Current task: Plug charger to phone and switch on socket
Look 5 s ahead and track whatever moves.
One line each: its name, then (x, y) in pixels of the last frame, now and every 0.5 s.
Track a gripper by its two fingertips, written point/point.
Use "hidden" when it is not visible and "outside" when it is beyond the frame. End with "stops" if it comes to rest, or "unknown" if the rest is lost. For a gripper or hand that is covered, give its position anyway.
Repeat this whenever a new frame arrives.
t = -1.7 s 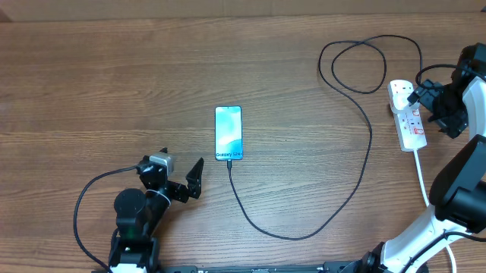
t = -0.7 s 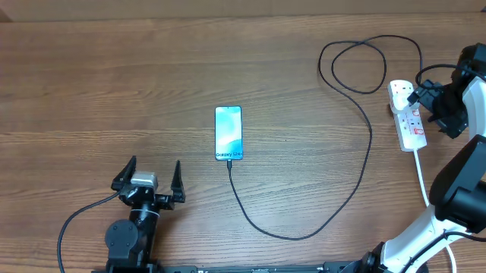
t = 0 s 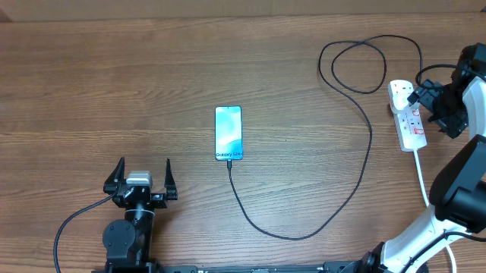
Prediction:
robot's right gripper: (413, 105)/(442, 129) (413, 105)/(442, 129) (413, 105)/(442, 129) (429, 89)/(460, 116) (469, 68)/outside (472, 68)/outside (440, 76)/(479, 105) (389, 116)/(427, 138) (385, 128)/(422, 149) (373, 117)/(411, 134) (330, 130)/(363, 134)

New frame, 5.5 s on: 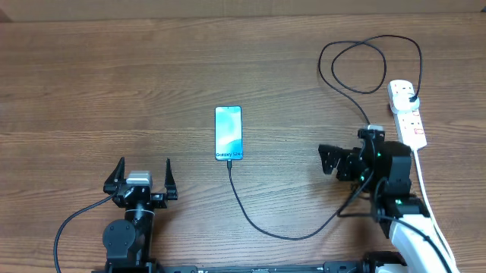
robot's right gripper: (322, 149)/(352, 150) (319, 169)/(348, 166) (322, 167)/(353, 161) (319, 167)/(350, 158) (324, 165)/(358, 151) stops

